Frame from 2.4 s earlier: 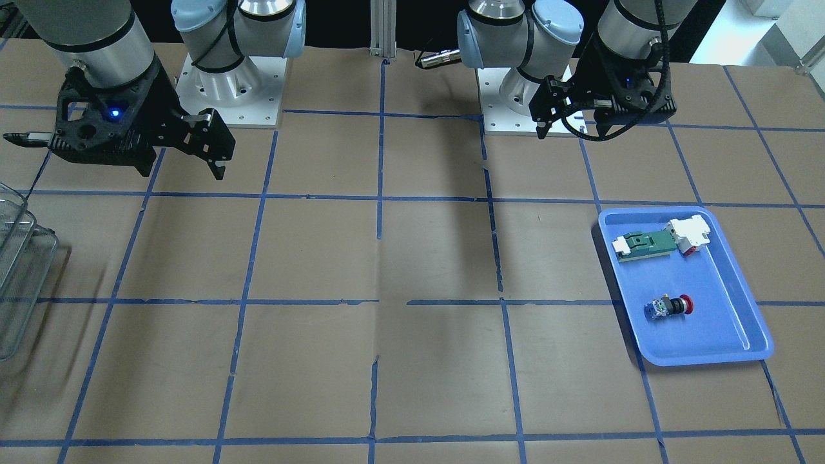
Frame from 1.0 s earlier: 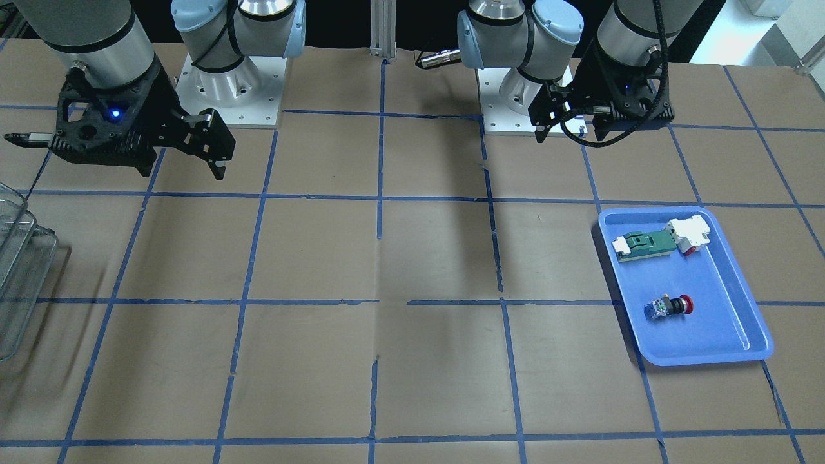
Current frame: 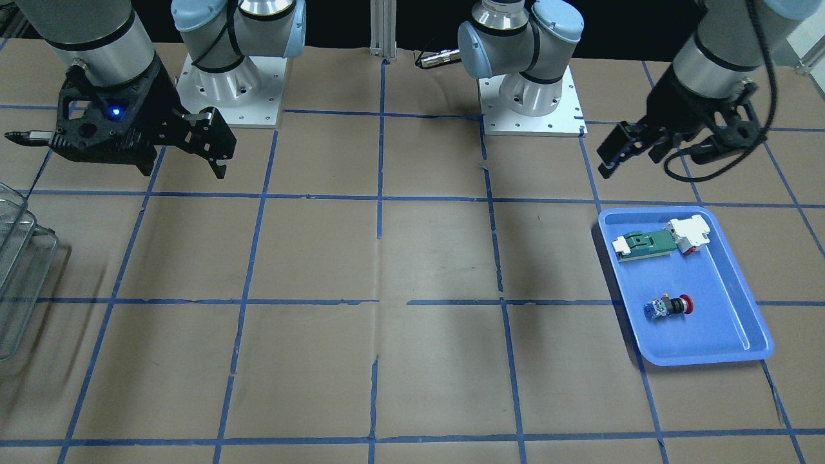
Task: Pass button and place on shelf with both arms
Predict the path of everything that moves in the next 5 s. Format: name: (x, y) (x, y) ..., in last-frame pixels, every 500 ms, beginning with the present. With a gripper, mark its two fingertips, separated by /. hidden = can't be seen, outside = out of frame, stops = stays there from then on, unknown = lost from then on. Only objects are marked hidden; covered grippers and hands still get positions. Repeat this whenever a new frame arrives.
robot's left gripper: (646, 160)/(600, 173) (720, 178)/(697, 209) (735, 200)/(739, 241) (726, 236)/(746, 278) (707, 260)/(729, 301) (695, 272)/(716, 313) (691, 282)/(713, 323) (682, 285)/(703, 326) (676, 289)/(697, 329) (674, 292)/(692, 328) (673, 299)/(681, 317)

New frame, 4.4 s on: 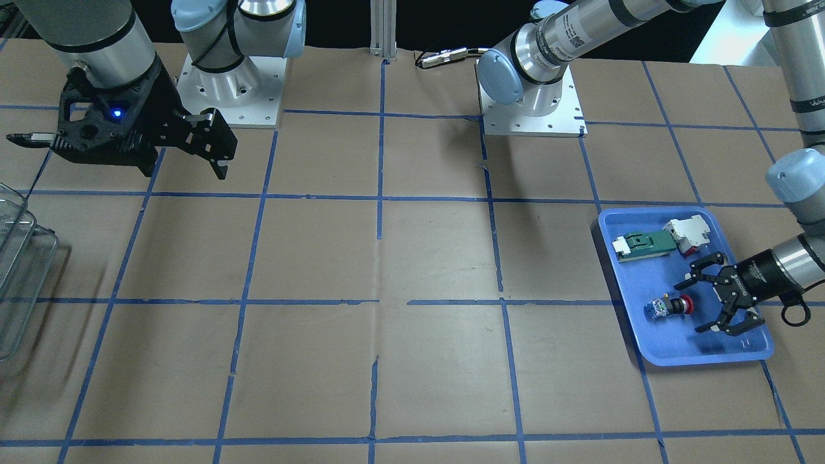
red-capped push button: (669, 307) (668, 306) (667, 306) (608, 289) (537, 268) (465, 247) (388, 217) (324, 191) (313, 182) (302, 173) (301, 171)
robot's left gripper: (675, 291)/(694, 329) (673, 300)/(681, 318) (673, 299)/(682, 318) (641, 291)/(648, 312) (538, 262)/(542, 286) (422, 218)/(422, 243) (367, 205)/(367, 230) (339, 184)/(338, 209) (324, 173)/(323, 198) (322, 168)/(321, 193) (322, 166)/(321, 191)
robot's right gripper: (220, 174)/(154, 171) (221, 174)/(154, 171) (221, 174)/(154, 171) (220, 176)/(153, 174) (220, 179)/(149, 188) (241, 160)/(176, 191) (270, 109)/(228, 157) (280, 111)/(263, 163) (288, 135)/(278, 191) (292, 145)/(284, 201) (294, 148)/(287, 200)

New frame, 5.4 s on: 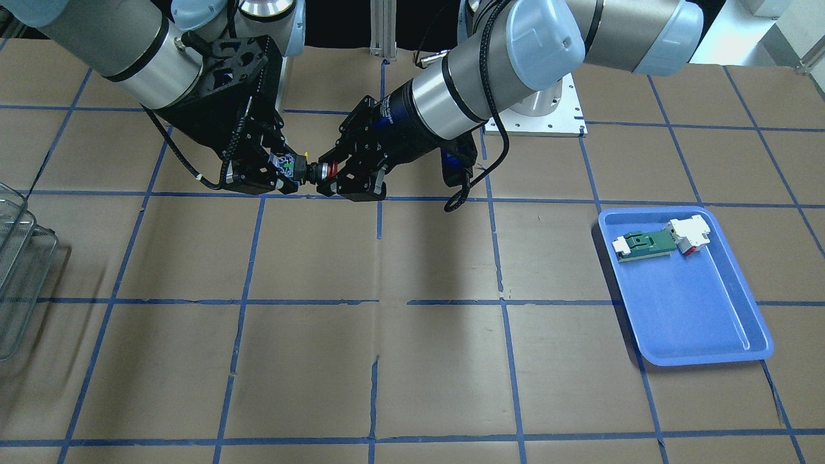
red-capped push button: (300, 169) (285, 177) (265, 188) (250, 196) hidden hidden hidden hidden hidden hidden hidden
robot's left gripper: (323, 166)/(321, 190) (326, 167)/(325, 194) (339, 159)/(339, 213) (381, 186)/(380, 238) (528, 228)/(505, 266) (576, 190)/(528, 205) (588, 160)/(533, 164) (599, 141)/(542, 141) (604, 141)/(546, 139) stops
robot's right gripper: (296, 164)/(293, 188) (296, 164)/(293, 188) (292, 165)/(289, 190) (209, 196)/(199, 221) (42, 231)/(23, 256) outside outside outside outside (109, 170)/(41, 210) (211, 164)/(137, 188)

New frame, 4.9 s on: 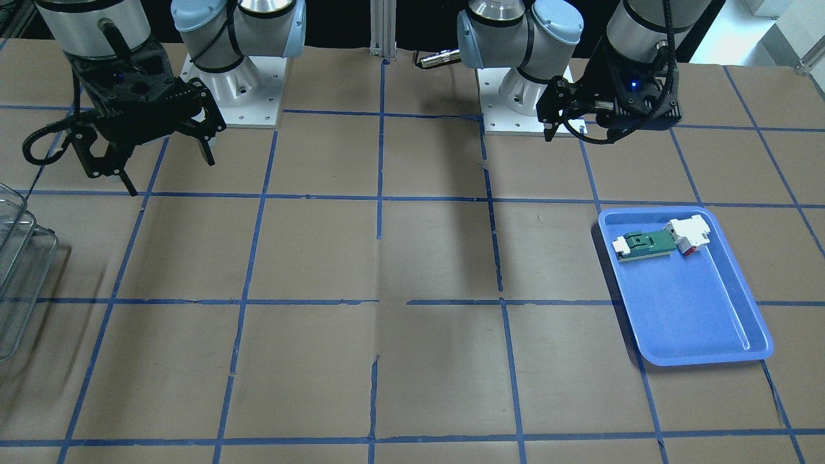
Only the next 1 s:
robot's right gripper: (203, 164)/(132, 192) (204, 178)/(128, 185) (212, 175)/(142, 172)

